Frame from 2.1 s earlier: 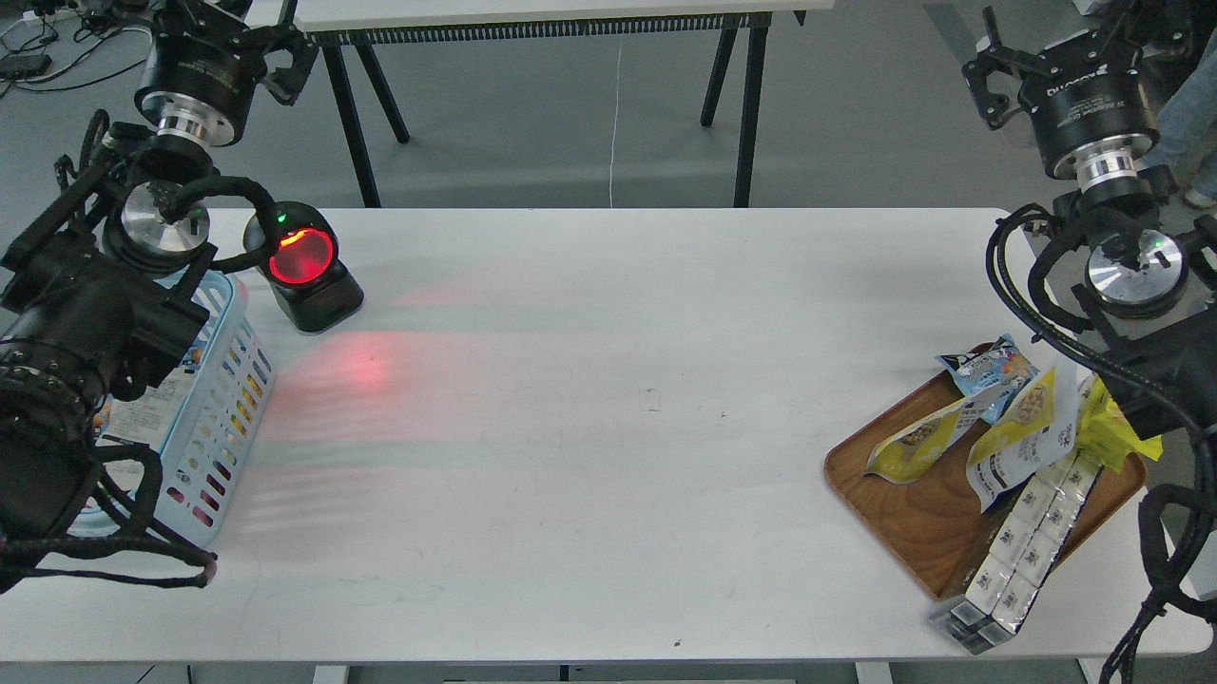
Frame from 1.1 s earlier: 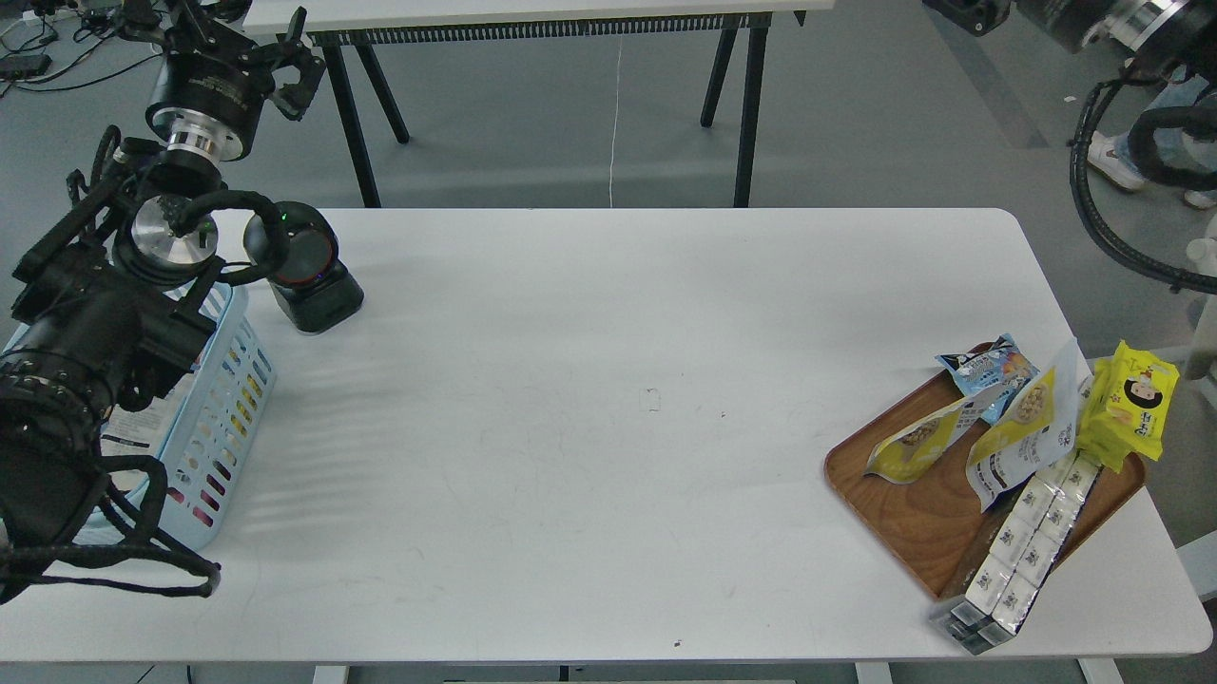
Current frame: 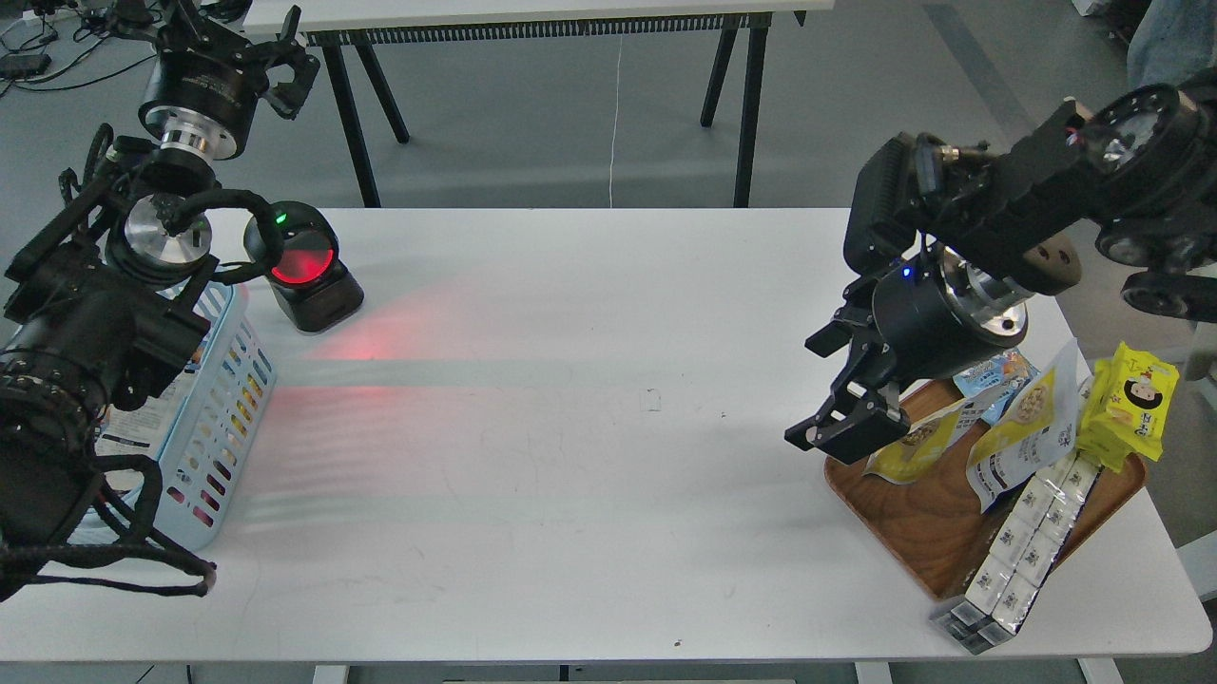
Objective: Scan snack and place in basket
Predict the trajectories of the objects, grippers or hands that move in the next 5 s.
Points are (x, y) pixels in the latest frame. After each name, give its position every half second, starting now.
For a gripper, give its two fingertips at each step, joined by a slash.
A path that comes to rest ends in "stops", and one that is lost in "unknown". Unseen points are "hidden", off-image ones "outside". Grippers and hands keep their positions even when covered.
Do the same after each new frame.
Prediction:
yellow and white snack pouch: (934, 435) (934, 435) (930, 439) (925, 445) (907, 417) (816, 345) (725, 319) (639, 342) (570, 374) (592, 383) (601, 380)
robot's right gripper: (800, 433)/(818, 349) (938, 463)/(933, 379) (975, 431)/(975, 377) (955, 424)/(956, 411) (954, 399)/(954, 399) (878, 327)/(878, 327) (764, 296)/(764, 296) (647, 318)/(647, 318) (598, 354)/(598, 349) (598, 359)/(598, 354) (583, 368)/(588, 303)

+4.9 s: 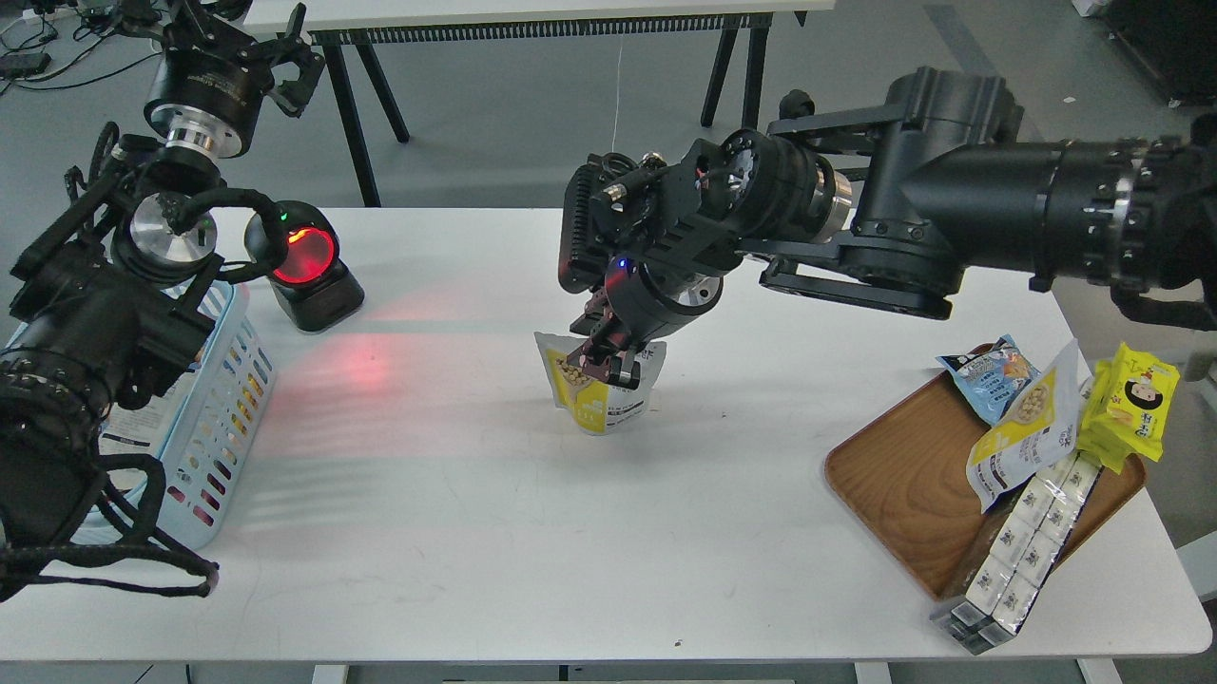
robot's left gripper: outside/(308, 15) outside outside outside outside (665, 71)/(600, 60) (686, 263)/(637, 187) (613, 346)/(589, 268) (593, 363)/(576, 313) (595, 347)/(591, 335) (596, 342)/(596, 342)
robot's right gripper: (580, 374)/(584, 313) (583, 253)/(615, 173) (662, 58)/(721, 48) outside outside outside outside outside/(1034, 18) outside/(1039, 24) outside/(1042, 32) outside/(1051, 31)

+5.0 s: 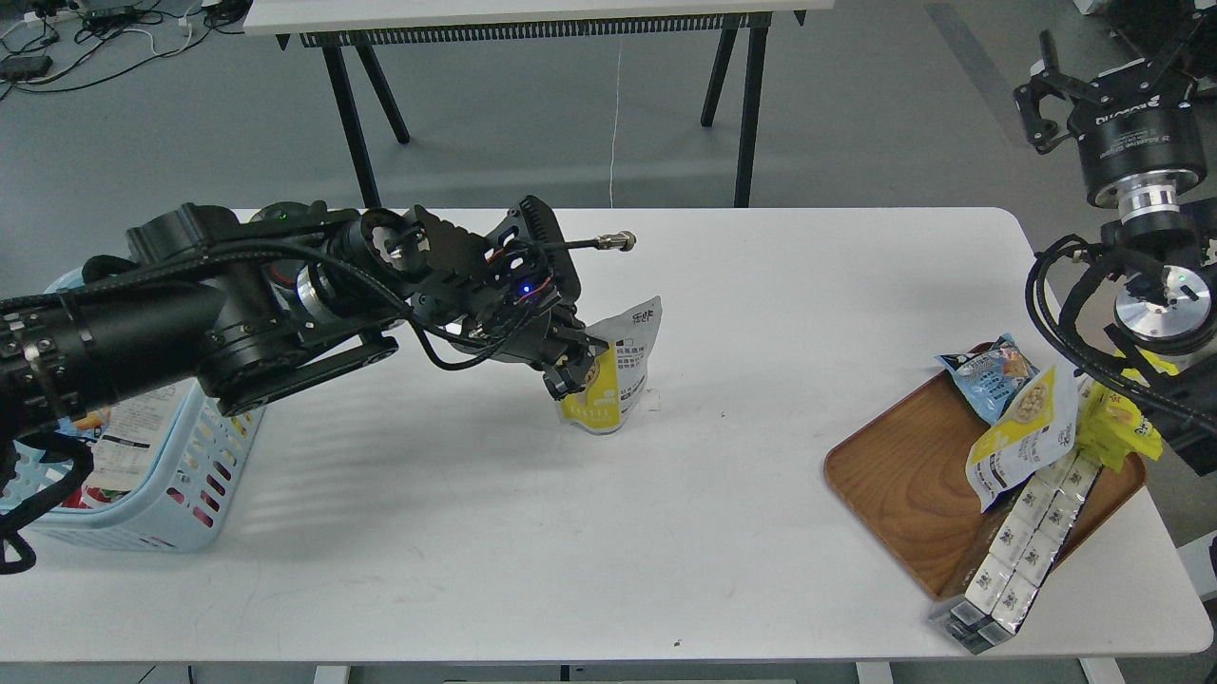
yellow and white snack pouch: (610, 367) (576, 331) (459, 297) (409, 306) (414, 303) (422, 296) (423, 288) (424, 280) (407, 233) (233, 193) (116, 241)
robot's left gripper: (596, 342)/(596, 342) (561, 305)/(561, 305) (447, 271)/(447, 271) (391, 281)/(391, 281) (387, 278)/(387, 278) (405, 275)/(405, 275) (417, 266)/(417, 266) (406, 256)/(406, 256) (375, 206)/(375, 206) (187, 166)/(187, 166) (74, 219)/(73, 219)
robot's right gripper: outside/(1052, 31) outside/(1067, 26) outside/(1070, 24) outside/(1069, 24) outside/(1075, 28) outside/(1084, 26) outside/(1086, 30) outside/(1084, 23) outside/(1088, 22) outside/(1092, 20) outside/(1104, 44)

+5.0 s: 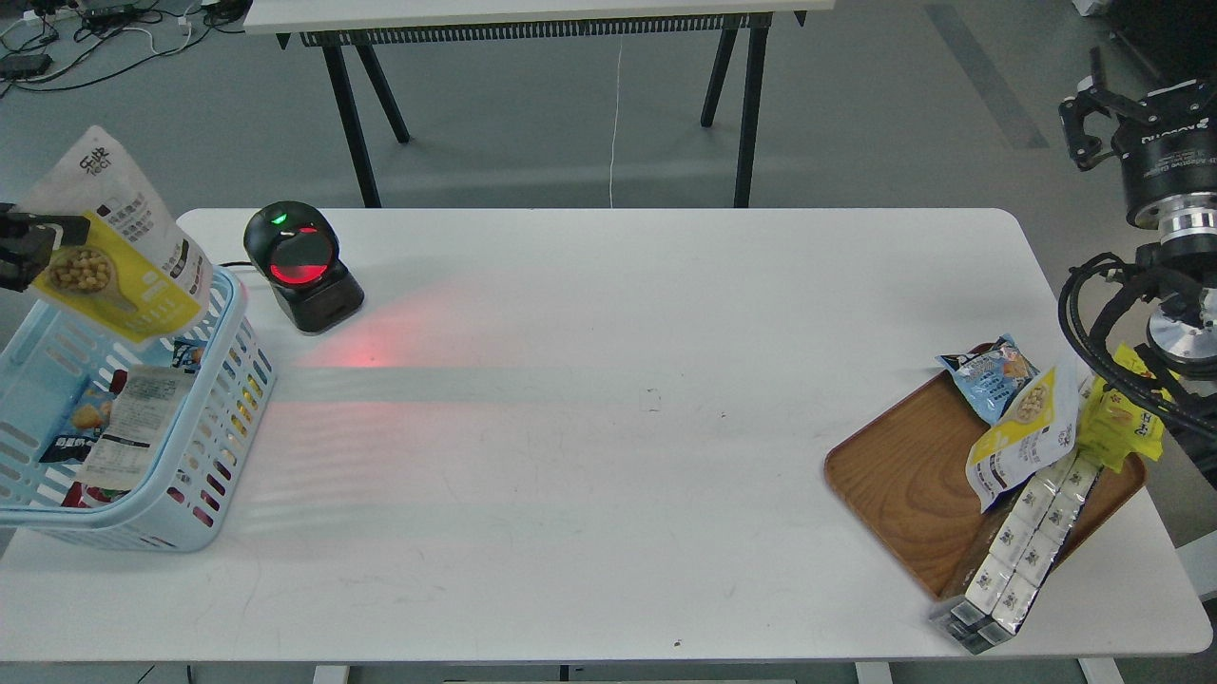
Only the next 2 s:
yellow and white snack pouch: (114, 241) (86, 293) (106, 304) (127, 328) (147, 352)
robot's left gripper: (73, 220)/(72, 220) (40, 262)/(39, 262) (61, 286)/(58, 284) (79, 287)/(57, 279) (125, 37)/(78, 70)

